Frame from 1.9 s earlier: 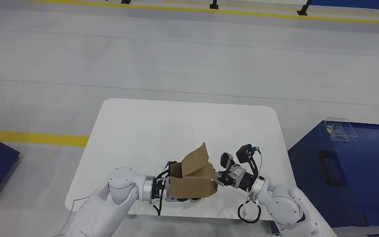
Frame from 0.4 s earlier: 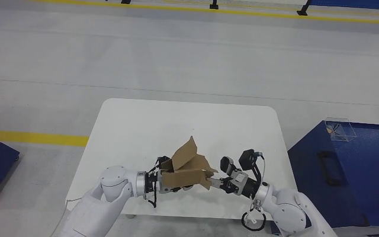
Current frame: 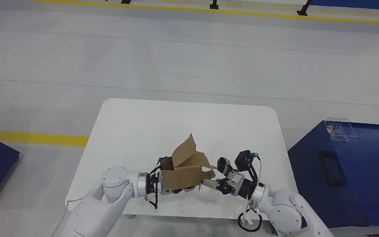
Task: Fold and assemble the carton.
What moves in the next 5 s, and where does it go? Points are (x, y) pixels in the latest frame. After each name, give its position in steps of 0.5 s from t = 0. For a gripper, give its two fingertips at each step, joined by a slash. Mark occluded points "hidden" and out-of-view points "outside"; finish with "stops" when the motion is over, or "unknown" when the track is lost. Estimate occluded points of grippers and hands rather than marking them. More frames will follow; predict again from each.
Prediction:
brown cardboard carton: (186, 167) (190, 171) (193, 175) (194, 176) (194, 175) (194, 172) (192, 169) (190, 166) (192, 167) stops
robot's left gripper: (197, 180)/(197, 179) (200, 185)/(200, 184) (203, 189)/(203, 189) (204, 190)/(204, 189) (206, 190)/(206, 190) (199, 171)/(199, 170) (201, 171)/(201, 171) (203, 173)/(203, 173) (204, 174)/(204, 174) (208, 178)/(208, 177) (207, 178)/(207, 177)
robot's right gripper: (202, 182)/(218, 161) (211, 170)/(229, 156) (211, 172)/(228, 156) (206, 173)/(223, 157) (207, 173)/(225, 157) (225, 162)/(242, 150) (208, 171)/(228, 155) (204, 172)/(225, 156) (219, 159)/(242, 145) (210, 153)/(241, 138) (213, 150)/(244, 136)

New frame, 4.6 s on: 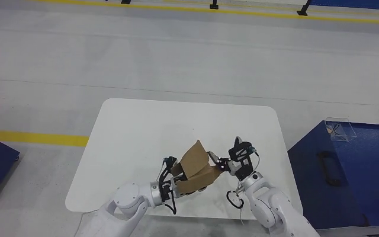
robot's right gripper: (207, 154)/(237, 138) (214, 148)/(246, 135) (207, 155)/(237, 139) (198, 162)/(230, 143) (196, 164)/(227, 145) (196, 164)/(227, 146) (213, 160)/(241, 148) (210, 175)/(230, 158) (212, 171)/(230, 155) (211, 169)/(229, 152) (207, 170)/(226, 153)

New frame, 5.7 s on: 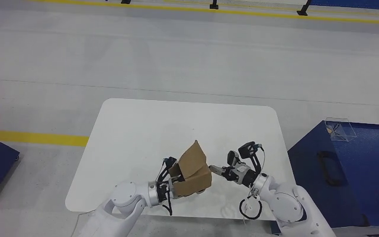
brown cardboard carton: (191, 171) (191, 172) (192, 173) (194, 171) (195, 170) (206, 168) (218, 165) (203, 166) (197, 169) stops
robot's left gripper: (206, 180)/(206, 180) (207, 181)/(207, 180) (206, 181)/(206, 180) (211, 177)/(211, 177) (211, 177)/(211, 177) (220, 181)/(220, 180) (234, 176)/(233, 176) (212, 174)/(212, 174) (206, 180)/(206, 180) (220, 189)/(204, 171) (228, 186)/(207, 154)
robot's right gripper: (209, 168)/(229, 155) (206, 170)/(225, 156) (217, 159)/(234, 148) (266, 132)/(287, 133) stops

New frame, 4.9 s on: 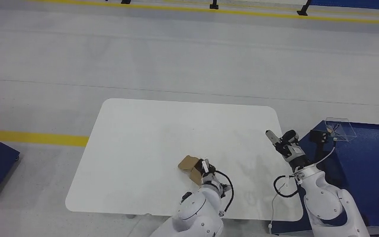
brown cardboard carton: (199, 171) (199, 171) (199, 171) (199, 171) (199, 170) (199, 169) (199, 168) (200, 168) (201, 168) (201, 168) (194, 164)
robot's left gripper: (226, 189)/(204, 159) (227, 183)/(219, 152) (225, 182)/(217, 152) (179, 203)/(183, 167) (193, 205)/(202, 172) (194, 206)/(203, 173) (196, 204)/(204, 171) (190, 191)/(197, 158) (188, 184)/(193, 150) stops
robot's right gripper: (266, 132)/(287, 133) (266, 132)/(287, 133) (264, 132)/(286, 132) (230, 152)/(255, 144) (211, 160)/(235, 149) (202, 167)/(226, 153) (203, 165)/(227, 151) (212, 157)/(236, 144) (222, 179)/(242, 159) (214, 174)/(236, 157) (209, 162)/(232, 147)

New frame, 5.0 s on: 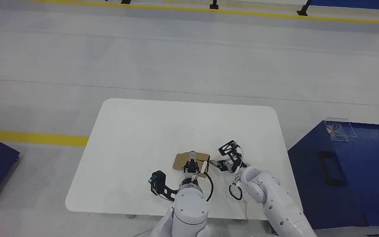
robot's left gripper: (188, 184)/(193, 150) (188, 184)/(193, 150) (188, 184)/(193, 150) (187, 183)/(191, 150) (183, 178)/(184, 148) (183, 178)/(184, 148) (183, 177)/(184, 147) (187, 176)/(183, 151) (181, 174)/(174, 152) (177, 170)/(174, 152) (175, 166)/(173, 151)
robot's right gripper: (209, 162)/(232, 147) (208, 153)/(231, 140) (217, 142)/(241, 136) (215, 143)/(239, 136) (202, 154)/(227, 141) stops

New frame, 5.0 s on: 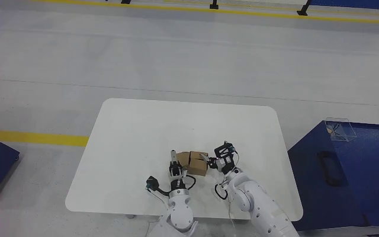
brown cardboard carton: (194, 163) (193, 161) (193, 160) (193, 159) (194, 158) (196, 157) (202, 155) (207, 153) stops
robot's left gripper: (175, 166)/(173, 151) (177, 158)/(172, 149) (176, 160)/(171, 147) (172, 158)/(171, 141) (175, 156)/(174, 138) (175, 149)/(171, 135) (183, 145)/(178, 135) (192, 149)/(189, 140) (196, 149)/(195, 138) (182, 147)/(178, 137) (192, 140)/(194, 126)
robot's right gripper: (199, 155)/(225, 143) (199, 155)/(225, 143) (199, 155)/(225, 143) (199, 155)/(225, 143) (201, 156)/(227, 144) (200, 158)/(226, 145) (201, 158)/(227, 145) (209, 150)/(236, 140) (220, 147)/(247, 139) (219, 149)/(246, 142) (219, 148)/(246, 142)

